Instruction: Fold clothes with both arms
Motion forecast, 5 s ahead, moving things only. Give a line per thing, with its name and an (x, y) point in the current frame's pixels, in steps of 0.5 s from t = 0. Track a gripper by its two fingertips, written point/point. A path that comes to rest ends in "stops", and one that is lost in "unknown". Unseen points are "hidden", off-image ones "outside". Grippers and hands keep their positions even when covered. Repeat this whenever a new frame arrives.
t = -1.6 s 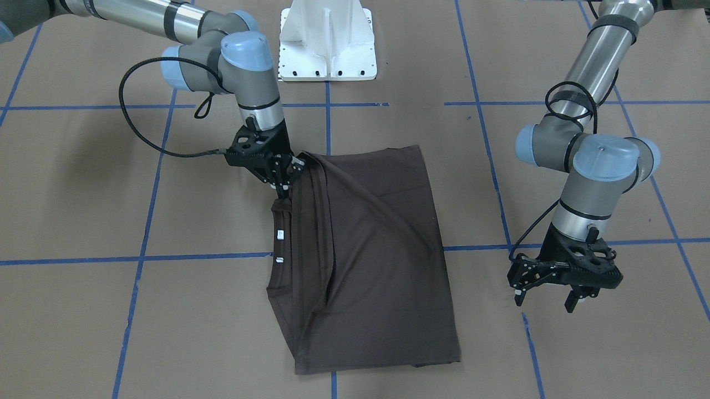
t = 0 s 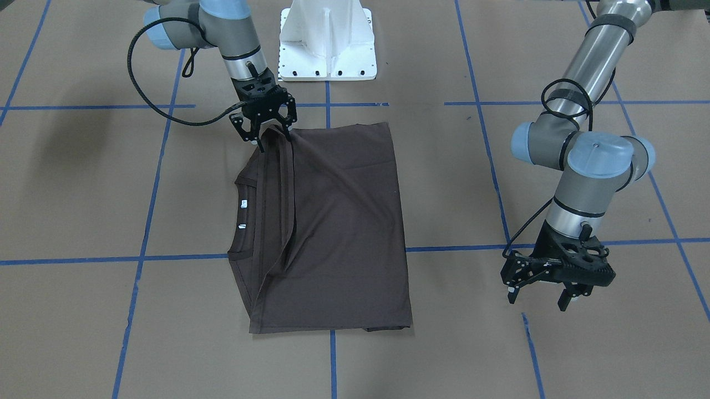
robot's left gripper: (558, 309)/(512, 302) (558, 309)/(511, 301) (558, 308)/(512, 301) (558, 308)/(511, 301) (556, 307)/(510, 300) (556, 307)/(510, 300) (547, 303)/(501, 295) (487, 233)/(449, 224) (420, 148)/(398, 144) (388, 125)/(370, 126) (377, 124)/(361, 126)
robot's right gripper: (288, 141)/(263, 151) (292, 141)/(275, 149) (289, 140)/(279, 144) (282, 142)/(282, 142) (256, 139)/(256, 139) (250, 134)/(249, 134) (266, 126)/(238, 134) (258, 125)/(222, 139) (250, 133)/(215, 144) (246, 138)/(210, 148) (245, 140)/(209, 150)

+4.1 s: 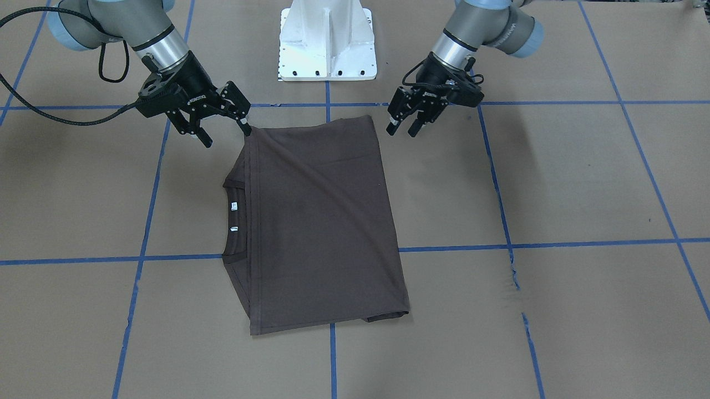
robot's left gripper: (410, 138)/(390, 136) (382, 123)/(365, 125) (376, 124)/(360, 127) (373, 128)/(358, 131) (369, 129)/(359, 130) (361, 125)/(361, 126) (359, 123)/(359, 123) (356, 122)/(356, 122) (354, 121)/(353, 121) (352, 119)/(351, 119) (350, 116)/(350, 116)
robot's right gripper: (249, 135)/(213, 146) (246, 138)/(210, 149) (245, 140)/(209, 150) (243, 141)/(207, 150) (243, 141)/(207, 150) (241, 143)/(205, 152) (257, 152)/(231, 150) (270, 151)/(245, 146) (263, 157)/(239, 151) (257, 157)/(233, 152) (257, 155)/(234, 149)

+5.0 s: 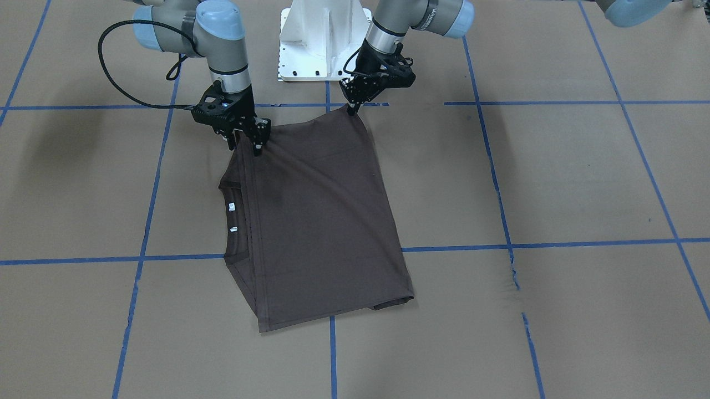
dark brown T-shirt: (316, 222) (316, 222) (316, 222) (316, 214) (316, 207) (323, 162) (327, 148) (330, 165) (332, 183) stops
robot's left gripper: (350, 116)/(350, 116) (350, 116)/(350, 116) (350, 116)/(350, 116) (350, 116)/(350, 116) (350, 104)/(349, 104) (368, 60)/(367, 60) (381, 54)/(380, 54) (387, 98)/(386, 98) (392, 149)/(391, 149) (395, 184)/(395, 184) (399, 193)/(398, 193)
robot's right gripper: (257, 155)/(234, 150) (254, 154)/(232, 148) (252, 153)/(235, 149) (250, 150)/(248, 150) (257, 134)/(256, 134) (260, 90)/(258, 90) (257, 78)/(256, 78) (264, 107)/(262, 107) (273, 151)/(271, 150) (277, 190)/(276, 190) (276, 196)/(275, 195)

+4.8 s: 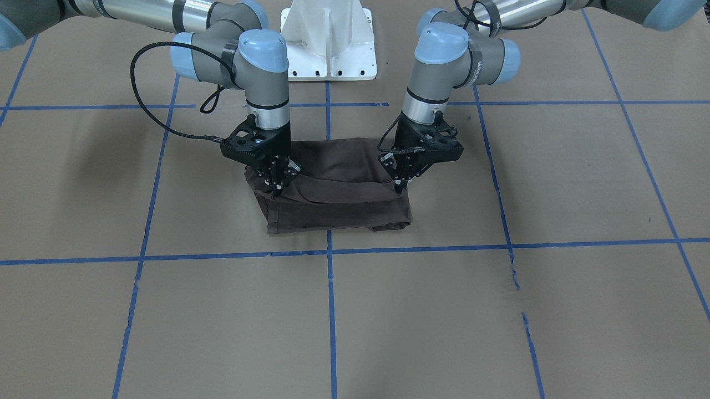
robot's left gripper: (399, 192)/(398, 192) (399, 193)/(398, 193) (406, 191)/(392, 191) (426, 189)/(388, 186) stops
robot's right gripper: (277, 195)/(275, 194) (275, 197)/(273, 196) (280, 199)/(267, 195) (308, 183)/(270, 177) (319, 180)/(282, 180) (322, 180)/(284, 180) (326, 178)/(289, 177) (326, 178)/(290, 176) (318, 191)/(280, 188) (310, 222)/(271, 217) (300, 264)/(259, 257)

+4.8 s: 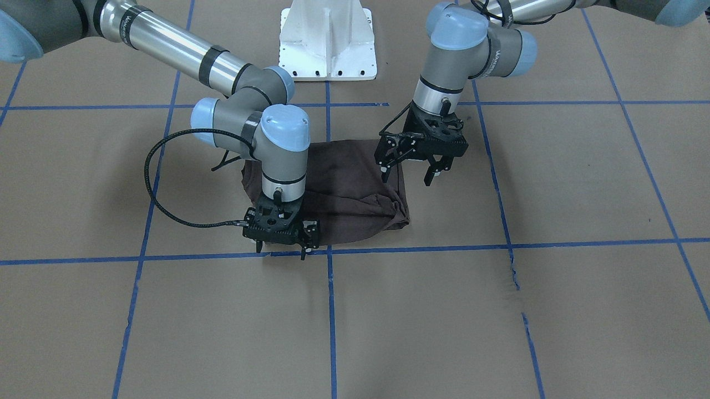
robot's left gripper: (424, 186)/(385, 182) (418, 192)/(379, 190) (414, 204)/(377, 204) (410, 199)/(373, 199) (405, 194)/(369, 193) (415, 212)/(378, 214) (433, 246)/(395, 250) (451, 261)/(409, 261) stops
robot's right gripper: (301, 256)/(262, 250) (293, 269)/(250, 262) (278, 254)/(234, 249) (276, 251)/(232, 246) (276, 251)/(232, 246) (276, 251)/(232, 246) (280, 249)/(235, 244) (309, 224)/(266, 221) (343, 194)/(304, 189) (352, 186)/(315, 180) (345, 191)/(308, 186)

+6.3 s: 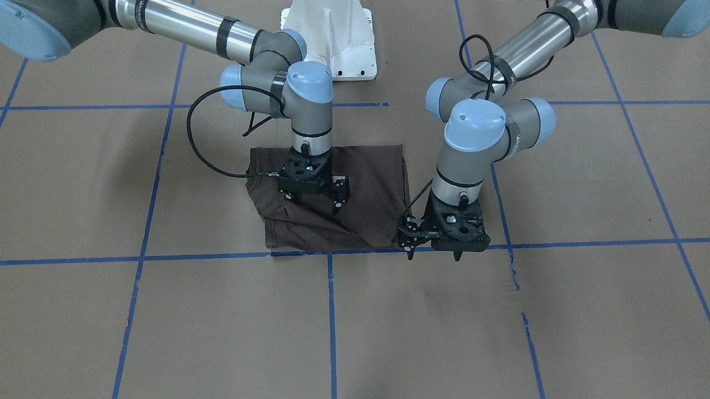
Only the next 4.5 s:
robot's left gripper: (454, 259)/(411, 257) (456, 254)/(413, 253) (453, 249)/(410, 246) (481, 217)/(439, 211) (591, 178)/(543, 168) outside/(679, 160) outside outside outside outside
robot's right gripper: (333, 213)/(296, 207) (302, 254)/(263, 246) (291, 274)/(249, 266) (207, 244)/(158, 243) (14, 208)/outside outside outside stops

